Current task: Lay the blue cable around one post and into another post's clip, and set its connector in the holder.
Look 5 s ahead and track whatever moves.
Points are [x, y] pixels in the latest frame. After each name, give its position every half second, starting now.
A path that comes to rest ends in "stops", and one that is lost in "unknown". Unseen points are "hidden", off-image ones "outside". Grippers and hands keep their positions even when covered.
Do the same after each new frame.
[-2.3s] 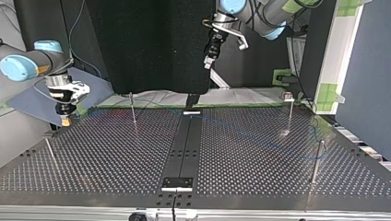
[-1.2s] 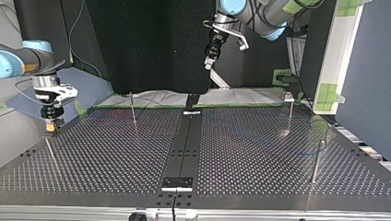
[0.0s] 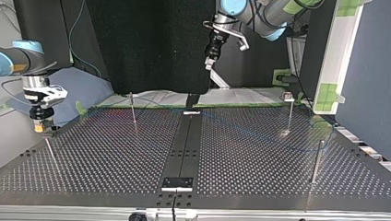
robot's right gripper: [44, 126] [47, 126] [47, 130] stops

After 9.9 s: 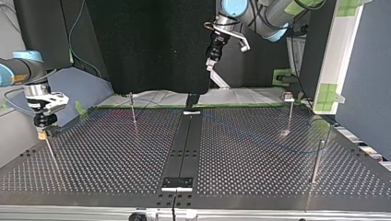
robot's left gripper: [209, 67] [209, 67] [209, 67] [209, 67] [209, 67] [209, 67] [209, 73] [215, 78] [224, 78] [230, 78] [229, 78]
robot's right gripper: [49, 132] [46, 131] [40, 130] [34, 120] [31, 118] [67, 111] [93, 110] [119, 100] [142, 94] [147, 91] [154, 86]

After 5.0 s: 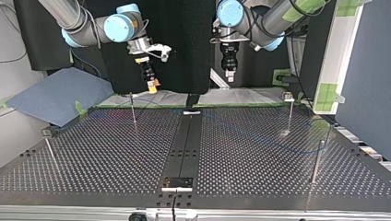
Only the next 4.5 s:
robot's right gripper: [154, 86] [163, 79] stops

